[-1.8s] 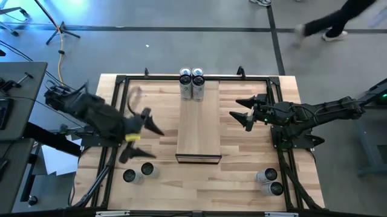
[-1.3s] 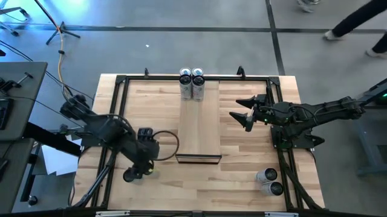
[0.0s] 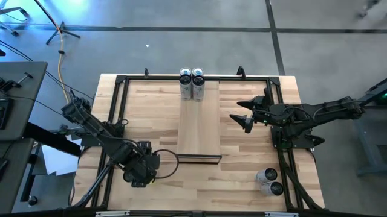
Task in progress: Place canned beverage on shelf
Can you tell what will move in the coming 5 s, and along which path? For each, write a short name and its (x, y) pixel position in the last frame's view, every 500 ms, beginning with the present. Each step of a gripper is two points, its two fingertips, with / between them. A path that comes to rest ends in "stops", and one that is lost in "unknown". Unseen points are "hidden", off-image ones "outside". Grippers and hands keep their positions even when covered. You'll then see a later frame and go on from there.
silver beverage can with black lid: hidden hidden hidden hidden hidden hidden hidden (149, 160) (156, 149) (175, 110) (191, 110)
robot's left gripper: (150, 159)/(148, 175) (152, 159)/(150, 175) (152, 160)/(150, 176) (151, 161)/(150, 177) (151, 163)/(149, 175) (150, 164)/(149, 174) (150, 159)/(149, 169) (146, 153)/(145, 163) (150, 139)/(148, 150) (167, 100)/(167, 113) (186, 101)/(187, 113)
robot's right gripper: (230, 115)/(236, 104) (230, 115)/(236, 103) (230, 115)/(236, 103) (230, 115)/(236, 103) (230, 115)/(236, 103) (230, 115)/(236, 103) (230, 115)/(236, 104) (230, 114)/(236, 104) (231, 109)/(235, 101) (232, 106)/(235, 99) (229, 109)/(233, 101)

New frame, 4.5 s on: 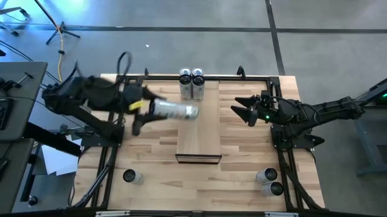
silver beverage can with black lid: (175, 110) (191, 110) (190, 115) (189, 117) (189, 118) (189, 118) (189, 117) (188, 115) stops
robot's left gripper: (167, 100)/(167, 113) (186, 101)/(187, 113) (186, 106)/(187, 117) (185, 109)/(187, 119) (186, 112)/(188, 122) (187, 111)/(188, 122) (187, 111)/(188, 122) (189, 108)/(186, 119) (188, 104)/(184, 114) (188, 104)/(183, 114) (187, 108)/(183, 118)
robot's right gripper: (232, 106)/(235, 99) (229, 109)/(233, 101) (220, 114)/(226, 108) (217, 114)/(222, 108) stops

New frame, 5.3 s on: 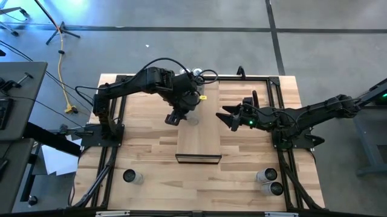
silver beverage can with black lid: (192, 113) (189, 113) (186, 114) (185, 114) (184, 115) stops
robot's left gripper: (190, 107)/(187, 117) (186, 107)/(182, 117) (186, 107)/(182, 117) (185, 108)/(180, 118) (186, 110)/(180, 121) (186, 108)/(181, 121) (187, 106)/(181, 121) (190, 103)/(183, 119) (186, 100)/(187, 117) (178, 102)/(190, 112) (177, 101)/(190, 109)

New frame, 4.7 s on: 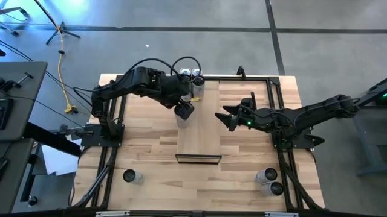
silver beverage can with black lid: (182, 116) (182, 116) (182, 116) (182, 116) (182, 116) (182, 117) (183, 117) (183, 118) (183, 115) (183, 111) (184, 108)
robot's left gripper: (178, 102)/(190, 111) (176, 106)/(189, 115) (177, 106)/(188, 116) (177, 105)/(188, 115) (177, 105)/(189, 115) (179, 108)/(191, 118) (179, 108)/(190, 118) (181, 112)/(188, 118) (182, 111)/(188, 118) (185, 102)/(185, 112) (186, 102)/(182, 112)

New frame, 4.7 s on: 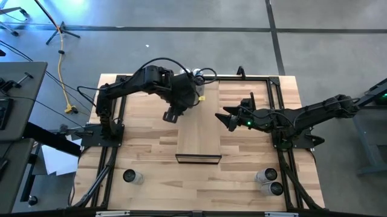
robot's left gripper: (186, 101)/(183, 111) (186, 102)/(182, 112) (185, 103)/(183, 112) (186, 101)/(183, 111) (187, 101)/(185, 110) (186, 102)/(184, 113) (186, 100)/(183, 113) (186, 97)/(183, 112) (186, 96)/(182, 113) (189, 96)/(186, 112) (191, 95)/(189, 111)

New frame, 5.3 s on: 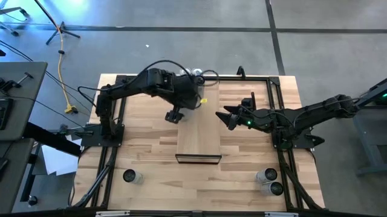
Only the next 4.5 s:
robot's left gripper: (190, 98)/(184, 114) (193, 98)/(184, 113) (192, 96)/(184, 112) (197, 94)/(189, 110) (194, 95)/(187, 112) (191, 97)/(183, 112) (190, 97)/(183, 113) (191, 98)/(184, 114) (190, 96)/(184, 112) (188, 97)/(182, 113)

